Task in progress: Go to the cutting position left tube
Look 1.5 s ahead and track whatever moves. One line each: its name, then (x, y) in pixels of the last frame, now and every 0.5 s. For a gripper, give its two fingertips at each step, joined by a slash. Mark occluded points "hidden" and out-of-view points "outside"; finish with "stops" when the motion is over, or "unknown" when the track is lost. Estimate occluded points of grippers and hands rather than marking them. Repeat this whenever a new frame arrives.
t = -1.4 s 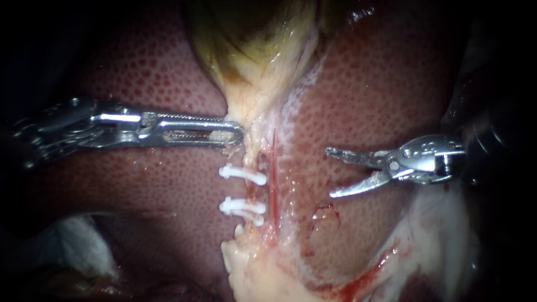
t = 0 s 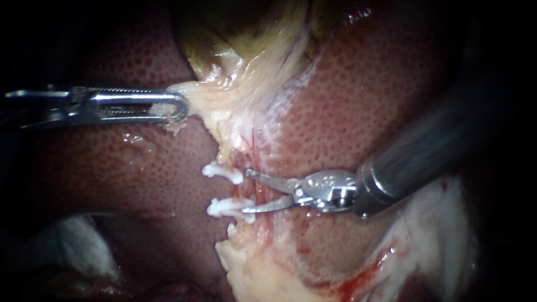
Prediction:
left gripper: (185, 99)/(187, 110) (188, 103)/(190, 114) (195, 107)/(197, 118) (196, 108)/(198, 119)
right gripper: (246, 172)/(242, 211) (232, 179)/(221, 210) (211, 187)/(210, 221) (200, 189)/(200, 222)

